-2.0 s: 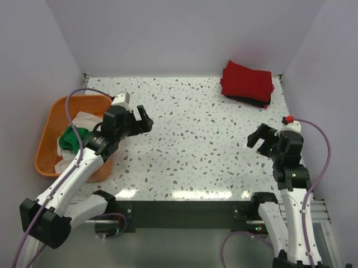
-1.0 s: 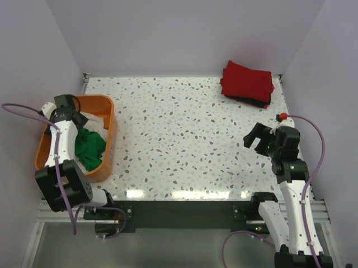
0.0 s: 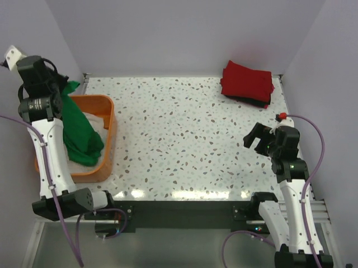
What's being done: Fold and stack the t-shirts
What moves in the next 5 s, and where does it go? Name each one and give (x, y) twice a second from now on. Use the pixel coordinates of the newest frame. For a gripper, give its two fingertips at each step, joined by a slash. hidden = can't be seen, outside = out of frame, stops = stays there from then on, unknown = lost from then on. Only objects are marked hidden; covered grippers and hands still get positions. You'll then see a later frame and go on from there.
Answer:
green t-shirt: (78, 128) (132, 81) (184, 109) (207, 139) (204, 142) (204, 142) (203, 137) (201, 121) (196, 103) (192, 112) (193, 117)
robot's left gripper: (61, 76)/(61, 76) (165, 40)/(165, 41) (227, 64)/(227, 64) (148, 111)/(167, 109) (146, 124)/(165, 123) (154, 118)/(164, 117) (157, 120)/(157, 120) (139, 95)/(140, 95) (107, 76)/(107, 76) (103, 83)/(103, 83) (111, 73)/(112, 73)
robot's right gripper: (245, 138)/(263, 144) (245, 138)/(264, 144) (263, 141)/(282, 152) (264, 142)/(283, 154) (244, 149)/(262, 158) (225, 158)/(243, 164) (222, 166)/(235, 170) (244, 132)/(244, 132) (293, 108)/(293, 108) (292, 115)/(293, 115) (291, 106)/(291, 106)

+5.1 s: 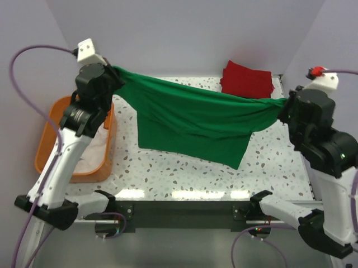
green t-shirt: (194, 117) (205, 80) (193, 134) (193, 136) (193, 136) (190, 132) (190, 132) (190, 132) (190, 132) (191, 130) (189, 126)
robot's left gripper: (116, 69)/(116, 69) (125, 48)/(126, 48) (120, 107)/(137, 105) (147, 130)/(166, 131) (149, 132)/(166, 131) (167, 98)/(182, 98) (161, 97)/(178, 97) (161, 175)/(179, 177) (160, 184)/(177, 179) (146, 164)/(164, 158) (135, 156)/(154, 150)
robot's right gripper: (287, 101)/(287, 101) (290, 90)/(291, 90) (225, 174)/(240, 177) (213, 131)/(232, 134) (215, 141)/(233, 144) (185, 161)/(203, 160) (194, 144)/(213, 145) (217, 151)/(236, 156) (217, 154)/(236, 159) stops

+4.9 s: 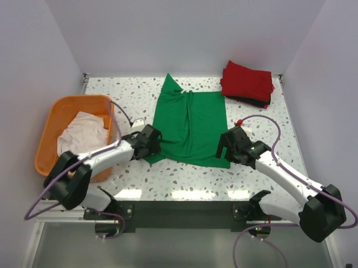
green t-shirt: (189, 126) (189, 126) (188, 126) (186, 128) (185, 128) (185, 128) (185, 128) (188, 113) (207, 104) (208, 106) (202, 101)
robot's left gripper: (136, 154)/(155, 149) (140, 164)/(156, 158) (154, 156)/(154, 156) (147, 164)/(147, 164) (147, 164)/(147, 164) (147, 164)/(147, 164) (146, 164)/(146, 164) (140, 139)/(140, 139) (121, 88)/(121, 88) (97, 52)/(97, 51) (114, 41)/(114, 41)
robot's right gripper: (218, 155)/(237, 160) (218, 157)/(237, 161) (221, 161)/(240, 166) (221, 161)/(237, 167) (219, 163)/(230, 167) (219, 164)/(226, 167) (222, 168)/(224, 169) (240, 124)/(240, 124) (296, 76)/(296, 76) (333, 74)/(333, 74) (292, 68)/(292, 68)

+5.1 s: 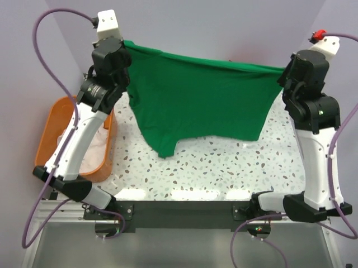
green t-shirt: (199, 98) (185, 94) (190, 131) (191, 146) (190, 147) (190, 147) (189, 145) (186, 141) stops
robot's left gripper: (113, 45)/(113, 45) (80, 64)/(80, 64) (104, 52)/(104, 52) (135, 94)/(152, 94) (135, 98)/(154, 96) (147, 111)/(164, 110) (143, 112)/(160, 110) (139, 110)/(155, 107) (134, 102)/(152, 99) (146, 170)/(166, 172) (138, 194)/(152, 195)
robot's right gripper: (293, 70)/(293, 70) (317, 100)/(317, 100) (299, 94)/(299, 94) (254, 112)/(268, 117) (249, 113)/(268, 120) (236, 125)/(254, 129) (232, 122)/(249, 124) (228, 114)/(245, 115) (231, 108)/(249, 110) (234, 127)/(253, 131) (235, 139)/(254, 144)

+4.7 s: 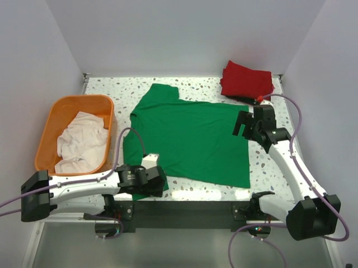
green t-shirt: (186, 141) (186, 140) (186, 140) (186, 140) (186, 139) (187, 138) (187, 134) (187, 129) (187, 126) stops
robot's left gripper: (141, 188)/(160, 191) (141, 193)/(149, 193) (143, 190)/(144, 191) (143, 187)/(144, 187) (145, 183)/(146, 183) (147, 174)/(148, 174) (148, 153)/(149, 153) (148, 135)/(149, 135) (149, 126)/(150, 126) (138, 118)/(156, 119) (141, 129)/(159, 129)
robot's right gripper: (235, 130)/(254, 135) (235, 143)/(254, 149) (220, 174)/(239, 178) (222, 181)/(240, 190) (230, 181)/(234, 183) (232, 178)/(232, 178) (232, 160)/(232, 160) (231, 145)/(231, 145) (231, 137)/(231, 137) (227, 126)/(242, 130) (227, 137)/(245, 141)

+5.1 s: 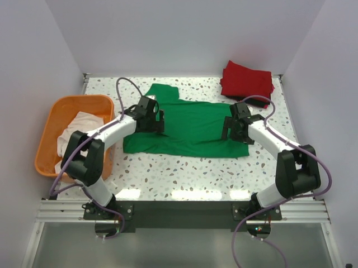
green t-shirt: (187, 126) (187, 126) (187, 126) (186, 128) (185, 140) (187, 149) stops
robot's left gripper: (144, 130)/(162, 130) (162, 122)/(178, 122) (148, 123)/(166, 122) (142, 140)/(159, 138) (142, 159)/(160, 156) (137, 165)/(156, 160) (143, 107)/(160, 102) (148, 103)/(161, 100) (155, 104)/(156, 104) (157, 105)/(157, 105) (158, 104)/(158, 104)
robot's right gripper: (226, 139)/(245, 143) (226, 138)/(244, 142) (223, 142)/(241, 146) (219, 146)/(236, 150) (224, 160)/(241, 167) (229, 167)/(246, 176) (235, 130)/(253, 138) (242, 125)/(259, 133) (242, 123)/(259, 131) (243, 121)/(257, 128) (245, 128)/(254, 132)

